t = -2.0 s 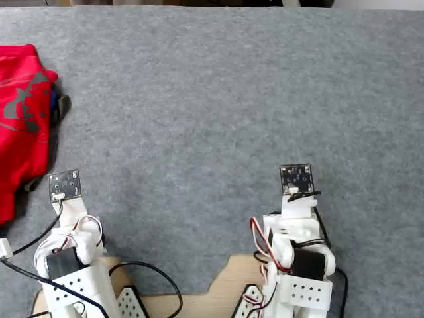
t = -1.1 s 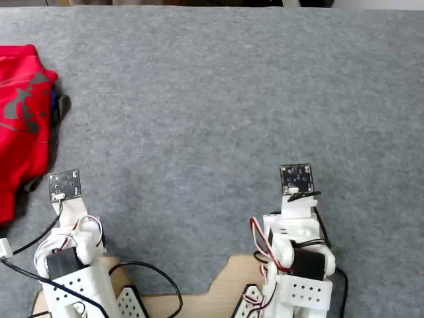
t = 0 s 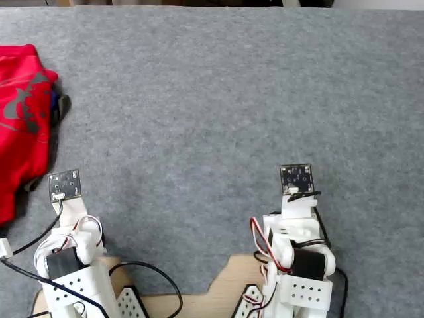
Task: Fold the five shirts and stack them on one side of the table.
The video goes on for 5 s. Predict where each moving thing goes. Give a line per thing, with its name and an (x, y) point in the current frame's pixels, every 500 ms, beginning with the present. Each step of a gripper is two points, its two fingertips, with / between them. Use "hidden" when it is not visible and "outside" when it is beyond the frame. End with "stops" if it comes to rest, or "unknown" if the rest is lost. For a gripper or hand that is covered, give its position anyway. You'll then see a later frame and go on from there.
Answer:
left gripper: (89, 229)/(95, 227) (89, 229)/(95, 227) (89, 229)/(95, 227) (89, 229)/(95, 227) (89, 229)/(95, 227) (89, 229)/(95, 227) (89, 229)/(95, 227) (65, 218)/(71, 216) (23, 199)/(32, 194) (8, 192)/(20, 181) outside

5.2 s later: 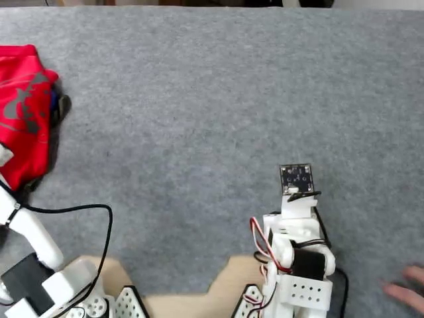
red t-shirt: (20, 126) (25, 133) (29, 140) (29, 140) (29, 140) (29, 141) stops
grey felt mat: (212, 156) (217, 162) (222, 168) stops
right gripper: (278, 219)/(284, 219) (278, 219)/(284, 219) (278, 219)/(284, 219) (278, 219)/(284, 219) (278, 219)/(284, 219) (278, 219)/(284, 219) (278, 219)/(284, 219) (277, 218)/(283, 218) (274, 217)/(280, 217) (272, 206)/(278, 206) (276, 161)/(282, 161)

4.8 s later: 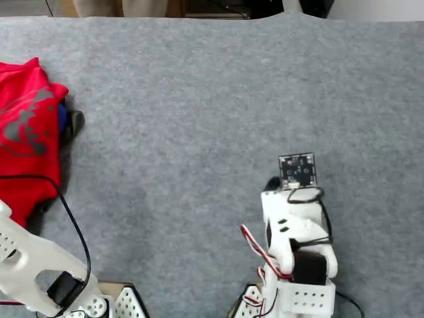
red t-shirt: (26, 143) (24, 135) (74, 154) (137, 179) (147, 187) (147, 187) (147, 189) (149, 188) (153, 186) (163, 181) (182, 177)
left gripper: outside (1, 175)/(7, 172) (80, 176)/(86, 173) (178, 178)/(186, 174) (106, 140)/(139, 133) (19, 204)/(54, 182) (25, 219)/(57, 203) (25, 219)/(58, 204) (28, 210)/(62, 195) (45, 174)/(81, 157) (69, 171)/(106, 158)
right gripper: (276, 178)/(282, 177) (277, 137)/(282, 137) (328, 103)/(339, 107) (391, 70)/(409, 80) (279, 103)/(311, 103) (184, 151)/(213, 138) (166, 172)/(193, 159) (173, 161)/(182, 157) (186, 133)/(192, 130) (219, 116)/(225, 114) (252, 114)/(258, 114)

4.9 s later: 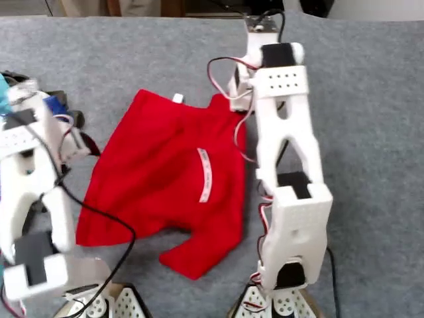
red t-shirt: (175, 177) (210, 175) (227, 175) (229, 176) (229, 176) (228, 176) (225, 170) (225, 160) (230, 156) stops
left gripper: (63, 169)/(99, 155) (95, 178)/(133, 169) (108, 202)/(146, 198) (93, 214)/(130, 206) (77, 217)/(113, 205) (72, 222)/(107, 210) stops
right gripper: (242, 111)/(248, 111) (288, 125)/(294, 125) (316, 128)/(332, 134) (306, 149)/(331, 147) (272, 195)/(294, 185) (249, 221)/(262, 213) (263, 186)/(269, 184) (299, 145)/(305, 143) (307, 147)/(316, 144) (270, 153)/(287, 144) (234, 158)/(258, 144)

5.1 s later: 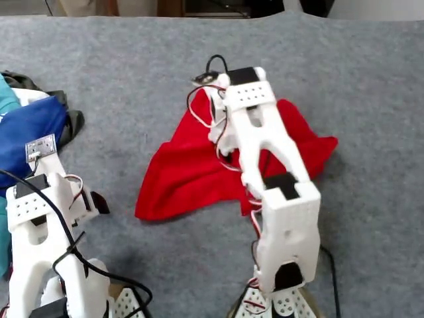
right gripper: (227, 160)/(252, 144) (227, 164)/(252, 148) (237, 159)/(260, 144) (238, 166)/(256, 154) (239, 166)/(255, 155) (240, 154)/(259, 142) (240, 158)/(259, 144) (241, 157)/(261, 144) (242, 157)/(260, 145) (240, 163)/(254, 152) (240, 163)/(252, 153)

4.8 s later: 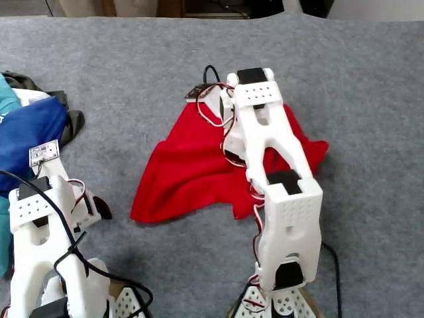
red t-shirt: (227, 157) (227, 157) (227, 157) (227, 155) (228, 153) (229, 151) (222, 149) (224, 110) (233, 130) (242, 149) (229, 129)
left gripper: (77, 231)/(111, 219) (77, 231)/(111, 219) (77, 231)/(111, 219) (100, 223)/(125, 215) (124, 216)/(139, 211) (147, 209)/(153, 207) (118, 176)/(123, 174) (78, 116)/(84, 114) (47, 107)/(53, 105) (16, 98)/(22, 97) (53, 98)/(59, 96)
right gripper: (240, 163)/(254, 152) (239, 163)/(249, 156) (239, 163)/(245, 158) (260, 153)/(266, 149) (281, 144)/(287, 140) (301, 134)/(307, 131) (305, 128)/(311, 125) (311, 58)/(317, 54) (367, 74)/(370, 68) (423, 89)/(423, 81) (370, 13)/(378, 9)

